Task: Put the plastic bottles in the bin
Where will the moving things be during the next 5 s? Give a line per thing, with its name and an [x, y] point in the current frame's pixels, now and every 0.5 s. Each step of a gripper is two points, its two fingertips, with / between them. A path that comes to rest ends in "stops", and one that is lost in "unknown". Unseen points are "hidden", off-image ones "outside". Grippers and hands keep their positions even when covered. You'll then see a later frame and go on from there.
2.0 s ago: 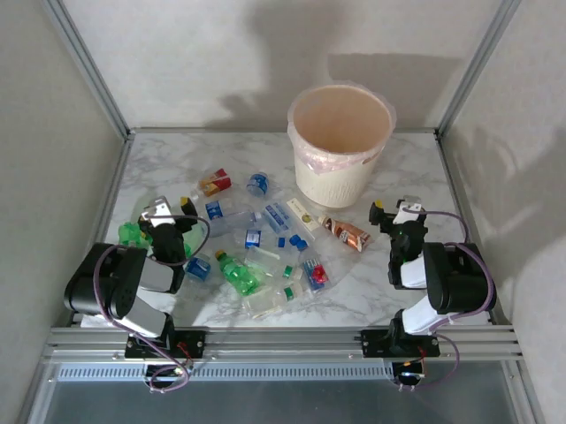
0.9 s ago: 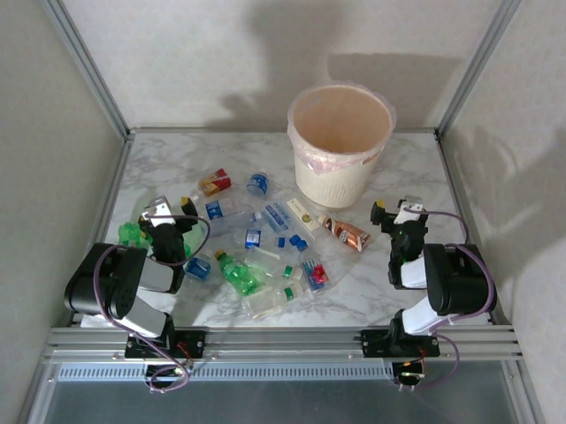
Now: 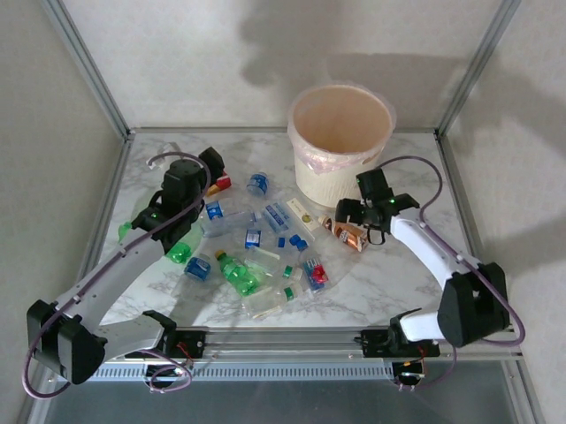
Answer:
brown coffee bottle: [346, 233] [346, 233] [346, 238] [347, 239] [349, 242] [355, 242] [352, 231] [362, 128] [362, 100] hidden hidden
robot's left gripper: [183, 172]/[209, 153] [188, 173]/[213, 155] [192, 175]/[216, 157] [193, 184]/[216, 166] [194, 184]/[216, 167] [195, 184]/[217, 167] [203, 176]/[225, 158] [216, 164]/[238, 148] [224, 173]/[248, 161] [221, 176]/[245, 164] [205, 173]/[229, 159]
robot's right gripper: [344, 215]/[373, 220] [338, 221]/[365, 223] [337, 231]/[362, 233] [337, 240]/[363, 243] [340, 246]/[360, 249] [347, 245]/[364, 249] [337, 240]/[356, 244] [341, 130]/[361, 137] [347, 106]/[366, 114] [335, 107]/[362, 116] [279, 184]/[306, 174]

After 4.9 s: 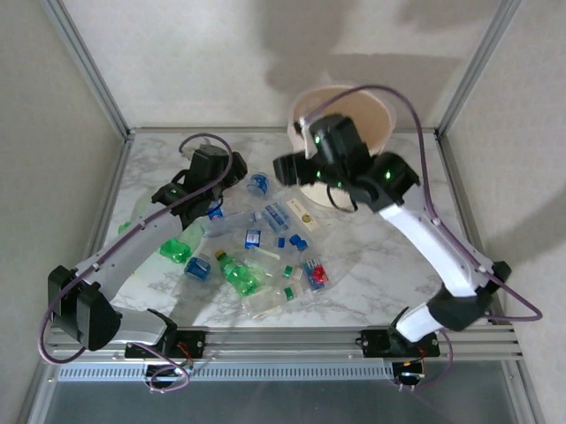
clear bottle with white label: [302, 215] [302, 215] [302, 215] [302, 215] [299, 215] [298, 213] [285, 198] [281, 148] [322, 87] [337, 91] [337, 99]
robot's left gripper: [211, 175]/[236, 161] [209, 176]/[231, 162] [208, 180]/[230, 166] [207, 182]/[229, 168] [208, 184]/[229, 170] [207, 184]/[228, 170] [208, 182]/[229, 167] [214, 175]/[234, 160] [218, 168]/[238, 154] stops
robot's right gripper: [281, 163]/[309, 155] [293, 231]/[320, 221] [302, 229]/[326, 223] [302, 232]/[322, 227] [302, 231]/[318, 227] [304, 234]/[319, 230] [288, 226]/[305, 220] [284, 181]/[304, 176] [320, 110]/[340, 111] [333, 116]/[352, 118] [331, 121]/[354, 124]

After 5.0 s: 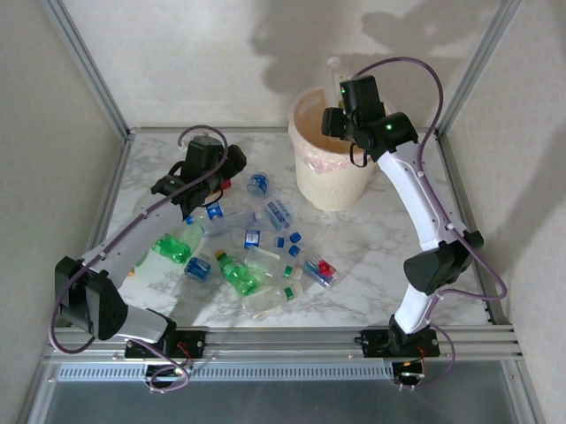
green bottle with yellow cap: [132, 246] [132, 246] [132, 246] [132, 246] [132, 246] [131, 243] [130, 240] [135, 220] [180, 159] [260, 119] [332, 125]
robot's left gripper: [216, 169]/[237, 155] [208, 169]/[230, 155] [156, 194]/[177, 172] [114, 251]/[129, 226] [113, 260]/[130, 234] [110, 249]/[129, 227] [118, 247]/[132, 231] [114, 233]/[127, 218] [163, 157]/[179, 144] [263, 104]/[277, 94] [320, 89]/[336, 70]
robot's right gripper: [331, 121]/[354, 124] [322, 121]/[352, 122] [273, 165]/[302, 158] [268, 169]/[296, 162] [270, 180]/[297, 174] [272, 185]/[299, 180] [279, 185]/[301, 182] [284, 180]/[305, 178] [301, 182]/[320, 179] [315, 249]/[332, 246] [319, 250]/[337, 248]

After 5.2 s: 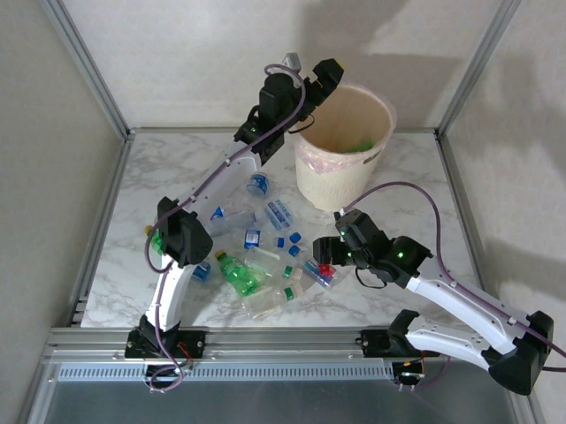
clear bottle with red flower label: [317, 269] [317, 269] [317, 269] [316, 269] [317, 266] [315, 252] [308, 225] [307, 201] [316, 182] [325, 163] hidden
robot's left gripper: [324, 87]/[341, 67] [265, 94]/[294, 77] [212, 144]/[239, 126] [218, 153]/[245, 137] [223, 165]/[249, 150] [222, 170]/[248, 156] [224, 183]/[249, 169] [221, 183]/[246, 168] [233, 181]/[258, 168] [232, 177]/[259, 165] [215, 180]/[243, 167]
robot's right gripper: [318, 248]/[340, 247] [311, 261]/[335, 259] [307, 270]/[336, 266] [303, 269]/[329, 264] [308, 270]/[328, 265] [306, 261]/[322, 259] [279, 239]/[296, 236] [313, 162]/[333, 164] [328, 103]/[346, 109] [335, 95]/[358, 104] [327, 104]/[352, 113]

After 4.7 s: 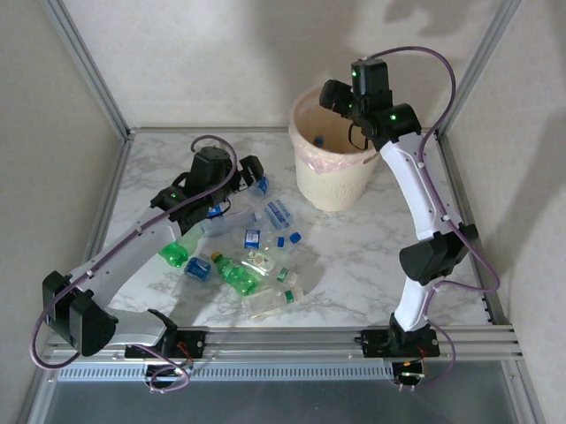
green bottle with yellow cap: [167, 247] [167, 247] [167, 247] [167, 247] [167, 247] [169, 241] [191, 209] [221, 181] [247, 164] [259, 157] [270, 150]
robot's left gripper: [228, 177]/[255, 165] [191, 188]/[219, 171] [149, 237]/[171, 213] [151, 249]/[170, 225] [155, 254]/[175, 233] [158, 252]/[173, 237] [167, 212]/[178, 197] [237, 165]/[244, 151] [252, 166]/[260, 153] [258, 160]/[264, 147] [266, 161]/[274, 140]
robot's right gripper: [330, 93]/[358, 103] [318, 121]/[344, 128] [274, 179]/[299, 178] [276, 185]/[302, 184] [279, 189]/[308, 189] [281, 196]/[308, 196] [266, 197]/[294, 197] [239, 204]/[270, 201] [240, 191]/[264, 191] [244, 183]/[266, 186] [254, 177]/[269, 180]

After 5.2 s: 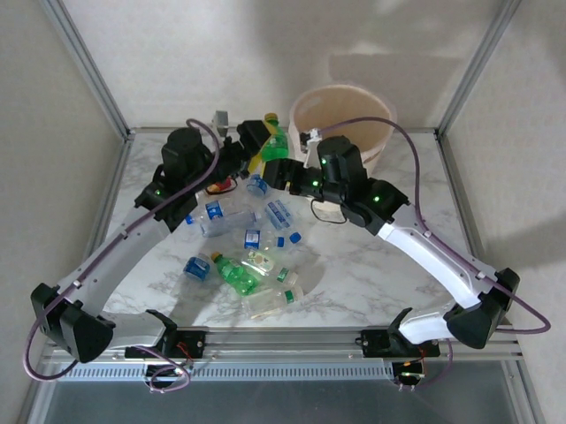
green bottle with yellow cap: [275, 148] [330, 104] [346, 113] [341, 147] hidden hidden hidden hidden hidden hidden hidden
clear bottle with blue label: [195, 273] [191, 271] [189, 271] [189, 271] [190, 271] [190, 271] [192, 271] [198, 268] [198, 265] [199, 264] [207, 228]
robot's left gripper: [264, 151]/[274, 130] [187, 143]/[208, 119] [174, 191]/[202, 172] [166, 226]/[196, 208] [172, 262]/[202, 246] [172, 276]/[202, 260] [179, 273]/[204, 255] [182, 267]/[204, 252] [183, 262]/[203, 248] [186, 262]/[203, 251] [186, 238]/[203, 226]
robot's right gripper: [264, 170]/[280, 174] [323, 114]/[341, 121] [332, 115]/[353, 123] [328, 114]/[355, 123] [324, 135]/[349, 144] [326, 145]/[351, 154] [323, 149]/[348, 158] [324, 154]/[348, 163] [325, 156]/[350, 166] [323, 158]/[347, 167] [303, 167]/[326, 173]

